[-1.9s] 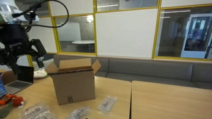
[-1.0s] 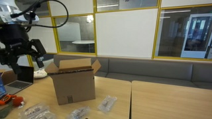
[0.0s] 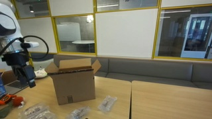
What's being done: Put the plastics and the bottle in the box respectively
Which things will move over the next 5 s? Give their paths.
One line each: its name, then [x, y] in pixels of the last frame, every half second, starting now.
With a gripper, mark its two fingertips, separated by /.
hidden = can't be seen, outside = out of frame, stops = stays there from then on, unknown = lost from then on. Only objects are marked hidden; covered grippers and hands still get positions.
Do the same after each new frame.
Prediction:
gripper: [34, 86]/[25, 84] [32, 108]/[28, 101] outside/[40, 118] outside outside outside outside outside outside [65, 115]/[65, 113] [75, 91]/[75, 90]

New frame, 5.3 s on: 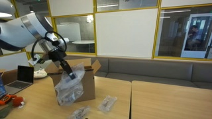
large clear plastic bag: [70, 85] [74, 69] [81, 58] [82, 54] [82, 52] [74, 59] [70, 69] [70, 73] hidden hidden hidden
gripper: [74, 78]/[74, 78] [76, 61]/[76, 61] [80, 46]/[80, 46] [82, 41]/[82, 42] [80, 43]/[80, 43] [75, 53]/[74, 53] [72, 64]/[72, 64] [74, 75]/[73, 74] [76, 78]/[72, 77] [79, 71]/[70, 70] [82, 62]/[74, 63]

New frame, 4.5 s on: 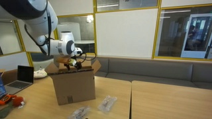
gripper: [78, 72]/[70, 70] [82, 63]/[74, 63] [77, 62]/[69, 64] [72, 83]/[65, 82] [73, 98]/[66, 93] [76, 106]/[70, 99] [76, 113]/[70, 105] [76, 115]/[70, 107] [78, 118]/[72, 111] outside/[73, 114] outside/[75, 116]

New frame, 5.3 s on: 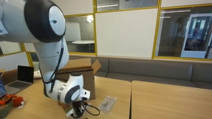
small clear plastic bag: [80, 111] [83, 100] [83, 83] [78, 67] [77, 66] [75, 65] hidden hidden hidden hidden hidden
gripper: [78, 117]/[76, 115] [80, 108]/[79, 107] [84, 90]/[83, 89] [76, 71]/[76, 71] [72, 64]/[71, 64] [74, 66]/[73, 66] [74, 73]/[74, 73] [74, 76]/[71, 75] [78, 75]/[71, 73] [81, 66]/[74, 65] [85, 59]/[78, 59]

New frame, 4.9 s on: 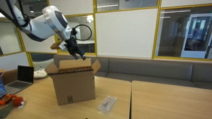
small clear plastic bag: [107, 104] [107, 104] [107, 104] [107, 104] [107, 104] [107, 104] [108, 103] [110, 102] [110, 102] [111, 100] [113, 93]
gripper: [85, 59]/[78, 59] [88, 70]/[81, 69] [92, 85]/[84, 83] [98, 101]/[89, 97] [104, 110]/[95, 105] [106, 111]/[96, 106] [109, 112]/[100, 108] [111, 110]/[102, 107] [108, 110]/[104, 108] [108, 109]/[106, 109] [109, 103]/[108, 102]

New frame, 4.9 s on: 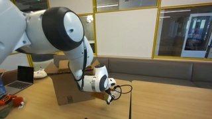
small clear plastic bag: [113, 95] [111, 78] [101, 60] [88, 51] [80, 54] [79, 63] [79, 70] hidden hidden hidden hidden
open cardboard box: [74, 81] [74, 81] [74, 81] [74, 81] [74, 81] [74, 81] [74, 81] [77, 81] stops
gripper: [109, 104]/[108, 104] [107, 88]/[106, 87] [100, 68]/[99, 68] [84, 57]/[83, 57] [75, 62]/[74, 62] [75, 71]/[74, 72] [74, 77]/[73, 77] [77, 81]/[71, 81] [79, 77]/[70, 78] [78, 65]/[70, 68] [70, 69]/[63, 73]

